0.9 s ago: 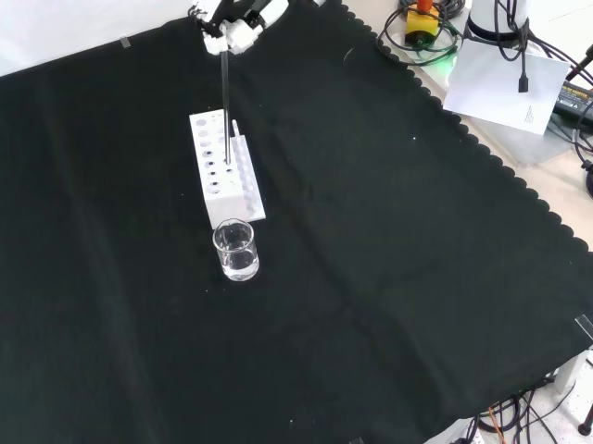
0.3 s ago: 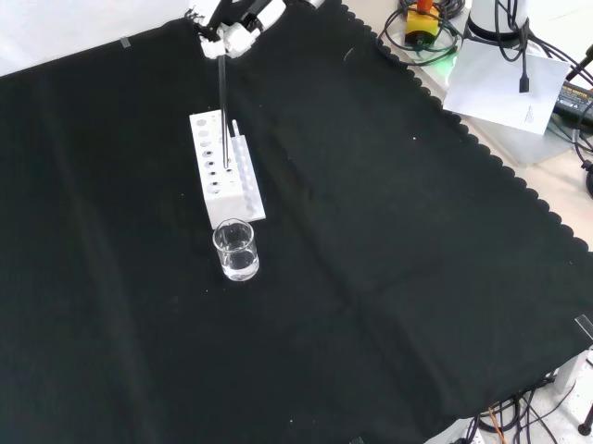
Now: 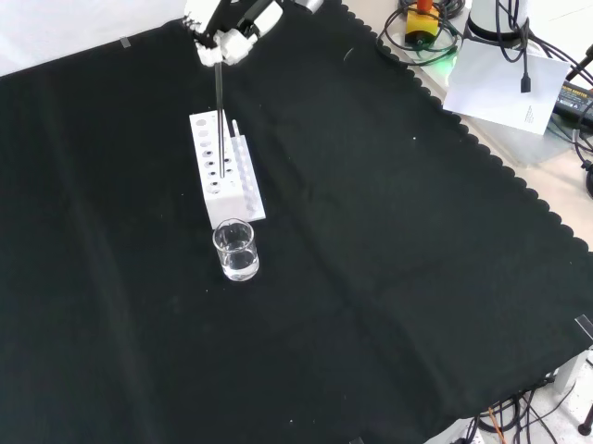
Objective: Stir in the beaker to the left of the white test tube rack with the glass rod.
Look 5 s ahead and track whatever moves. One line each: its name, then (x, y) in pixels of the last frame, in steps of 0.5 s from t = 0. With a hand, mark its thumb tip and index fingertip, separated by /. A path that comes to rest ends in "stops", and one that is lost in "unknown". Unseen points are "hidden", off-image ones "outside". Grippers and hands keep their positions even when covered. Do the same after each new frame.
glass rod: (220, 111) (230, 148) (233, 176) (224, 178) (220, 183) (221, 194) (222, 204) (225, 211) (229, 218) (228, 212) (235, 212)
white five-fingered robot hand: (223, 52)/(212, 57) (232, 92)/(221, 99) (234, 120)/(224, 129) (226, 124)/(215, 133) (221, 129)/(210, 139) (221, 143)/(210, 153) (222, 157)/(211, 166) (225, 165)/(214, 175) (229, 173)/(218, 183) (228, 166)/(217, 176) (239, 167)/(227, 176)

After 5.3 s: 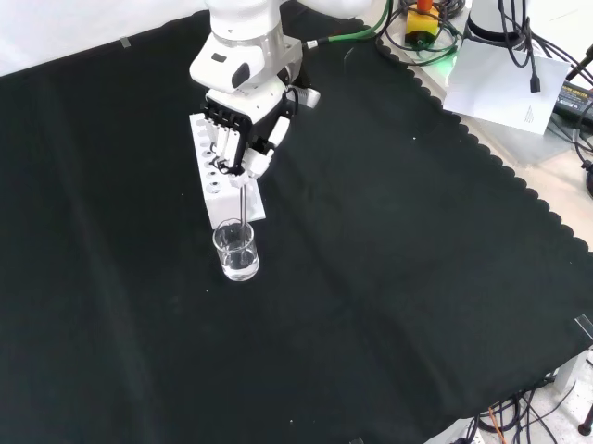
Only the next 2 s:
glass rod: (243, 216) (223, 215) (227, 205) (236, 214) (222, 217)
white five-fingered robot hand: (249, 170)/(238, 179) (227, 170)/(216, 180) (231, 159)/(220, 167) (242, 167)/(231, 177) (226, 173)/(215, 183)

